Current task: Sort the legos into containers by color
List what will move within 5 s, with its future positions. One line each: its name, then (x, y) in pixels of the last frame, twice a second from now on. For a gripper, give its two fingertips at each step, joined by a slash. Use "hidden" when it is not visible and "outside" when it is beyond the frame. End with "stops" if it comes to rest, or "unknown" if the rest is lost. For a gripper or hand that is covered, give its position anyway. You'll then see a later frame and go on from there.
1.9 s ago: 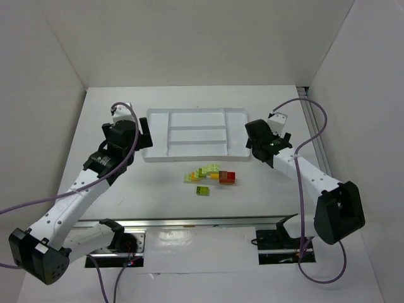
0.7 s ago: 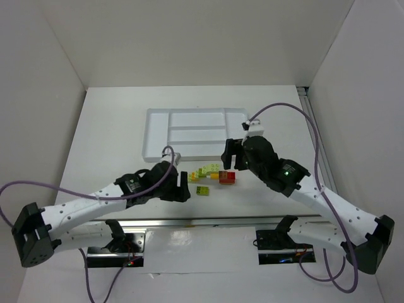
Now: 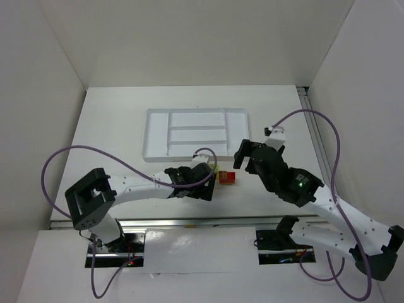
robot's left gripper: (190, 190)/(209, 194) (194, 188)/(210, 191) (196, 189)/(208, 191) (179, 185)/(191, 186) (143, 127)/(153, 121) (147, 118)/(159, 110) (155, 123)/(172, 117) (164, 165)/(182, 166) (154, 156)/(172, 154) (157, 157)/(173, 155) (162, 159)/(178, 158)
robot's right gripper: (236, 154)/(259, 157) (238, 156)/(261, 159) (238, 156)/(261, 159) (238, 155)/(261, 159) (230, 152)/(253, 155) (229, 150)/(252, 151) (231, 146)/(254, 147) (210, 164)/(228, 154) (207, 171)/(220, 159) (211, 177)/(227, 163) (217, 183)/(230, 171)

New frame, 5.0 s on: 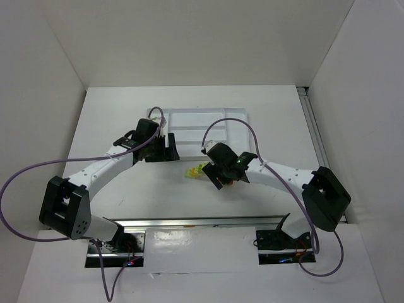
pale green rectangular brick: (189, 174) (188, 173) (187, 173) (187, 173) (187, 172) (188, 173) (193, 174) (197, 176) stops
small orange brick: (194, 172) (192, 171) (192, 171) (192, 171) (191, 170) (192, 170) (196, 171) (202, 172) stops
small pale green brick: (198, 169) (196, 169) (196, 169) hidden hidden hidden (200, 169) (207, 169) stops
small lime green brick: (203, 167) (201, 167) hidden hidden hidden hidden (204, 167) (212, 166) stops
red, yellow and green brick stack: (221, 175) (220, 174) (220, 174) (220, 173) (220, 173) (220, 173) (222, 171) (225, 167) (240, 169) (246, 181) (246, 182)
robot's left gripper: (162, 159)/(178, 158) (162, 159)/(178, 158) (163, 159)/(179, 158) (164, 160)/(180, 159) (164, 160)/(180, 159) (165, 159)/(181, 159) (165, 161)/(183, 161) (166, 161)/(182, 160) (169, 162)/(184, 162) (182, 171)/(199, 176) (184, 170)/(200, 177)
robot's right gripper: (217, 183)/(230, 171) (214, 181)/(229, 168) (210, 175)/(225, 160) (207, 173)/(218, 161) (204, 174)/(218, 158) (206, 172)/(217, 161) (208, 168)/(220, 157) (211, 162)/(225, 152) (227, 161)/(243, 156) (235, 173)/(251, 170) (233, 171)/(254, 168)

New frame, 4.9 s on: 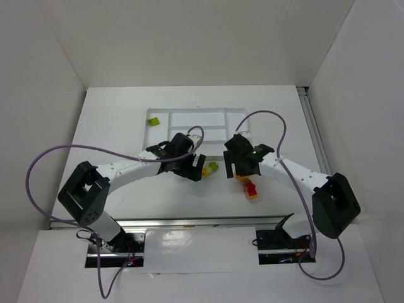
pale green rectangular brick: (198, 176) hidden hidden hidden hidden (201, 172) (201, 172) (201, 172) (199, 168) (189, 152) hidden
small orange brick: (203, 172) (203, 172) (205, 172) (206, 173) (208, 167) (206, 169) (206, 169) (206, 169) (213, 158) (224, 147) (232, 143)
small pale green brick: (208, 169) (208, 169) (209, 169) (210, 170) (211, 163) (210, 165) (210, 165) (210, 165) (219, 155) (230, 145) (237, 141)
small lime green brick: (213, 166) (213, 166) (214, 166) (213, 167) (216, 159) (215, 161) (215, 161) (215, 161) (224, 152) (236, 144) (243, 140)
robot's left gripper: (183, 171)/(200, 178) (191, 169)/(203, 179) (193, 174)/(203, 183) (195, 174)/(200, 179) (197, 168)/(203, 173) (196, 172)/(201, 177) (196, 171)/(201, 176) (196, 171)/(201, 176) (195, 170)/(200, 175) (183, 155)/(190, 158) (182, 109)/(189, 109)
robot's right gripper: (234, 173)/(255, 170) (236, 159)/(258, 156) (236, 158)/(258, 156) (236, 159)/(257, 157) (219, 153)/(237, 153) (210, 155)/(225, 155) (211, 159)/(221, 159) (212, 159)/(217, 159) (221, 149)/(227, 149) (233, 141)/(240, 142) (244, 136)/(251, 138)

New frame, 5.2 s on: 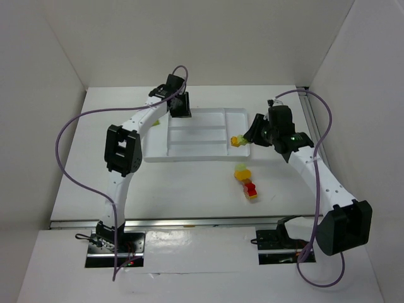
small orange brick: (235, 141) (234, 144) (229, 146) (225, 148) (224, 147) (216, 147) (204, 142) (201, 140) hidden hidden hidden
small pale green brick: (241, 140) (240, 142) (234, 144) (230, 146) (230, 146) (224, 151) (204, 148) (199, 150) stops
small lime green brick: (246, 139) (245, 141) (240, 142) (236, 143) (236, 143) (238, 141) (241, 138) (243, 138) (247, 138) (246, 139) (245, 142)
robot's left gripper: (183, 117)/(189, 116) (178, 116)/(196, 115) (203, 135)/(216, 145) (215, 144)/(225, 159) (222, 148)/(225, 153) (210, 150)/(214, 154) (202, 144)/(206, 146) (196, 140)/(201, 142) (172, 116)/(179, 116) (161, 124)/(167, 123) (182, 132)/(188, 131)
robot's right gripper: (246, 136)/(252, 138) (246, 137)/(252, 139) (239, 139)/(245, 141) (233, 141)/(238, 142) (233, 141)/(237, 142) (237, 138)/(242, 140) (238, 135)/(243, 137) (240, 134)/(245, 136) (243, 135)/(249, 137) (243, 137)/(249, 138) (241, 139)/(248, 141)

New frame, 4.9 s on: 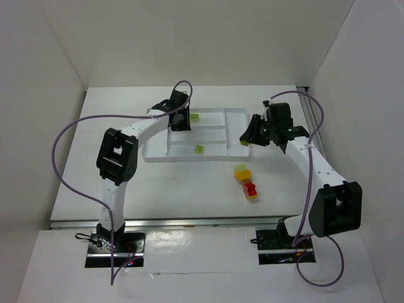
small pale green brick: (199, 150) (199, 150) (199, 150) (199, 150) (199, 150) (199, 150) (199, 150) (199, 150) hidden hidden (205, 119)
small lime green brick: (245, 141) (235, 139) (206, 132) (161, 131) (157, 137) stops
robot's left gripper: (182, 130)/(188, 129) (177, 134)/(194, 133) (150, 106)/(170, 100) (122, 119)/(141, 111) (119, 122)/(138, 113) (119, 124)/(138, 115) (122, 127)/(140, 119) (123, 127)/(142, 119) (126, 127)/(144, 120) (129, 127)/(147, 121) (129, 127)/(148, 121)
robot's right gripper: (241, 139)/(247, 141) (242, 139)/(248, 141) (206, 131)/(212, 131) (156, 131)/(163, 130) (164, 136)/(179, 133) (176, 140)/(192, 137) (193, 147)/(209, 147) (194, 151)/(206, 150) (195, 149)/(203, 148) (202, 118)/(209, 119) (200, 117)/(215, 118)

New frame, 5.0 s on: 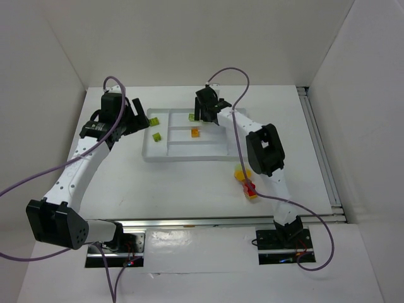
red, yellow and green brick stack: (246, 182) (246, 182) (246, 182) (247, 180) (246, 180) (243, 180) (243, 180) (242, 178) (246, 166) (251, 156) (247, 151)
robot's left gripper: (129, 127)/(148, 121) (148, 135)/(166, 132) (165, 136)/(182, 135) (165, 134)/(183, 134) (166, 135)/(183, 135) (165, 134)/(183, 134) (165, 134)/(183, 134) (164, 134)/(182, 134) (185, 136)/(201, 139) (217, 159)/(223, 164) (232, 165)/(234, 167)
robot's right gripper: (200, 117)/(215, 118) (227, 134)/(245, 137) (233, 170)/(251, 170) (236, 169)/(249, 167) (237, 166)/(249, 164) (236, 161)/(244, 160) (235, 164)/(248, 162) (237, 164)/(245, 163) (244, 147)/(252, 147) (252, 136)/(259, 138) (247, 129)/(253, 131)

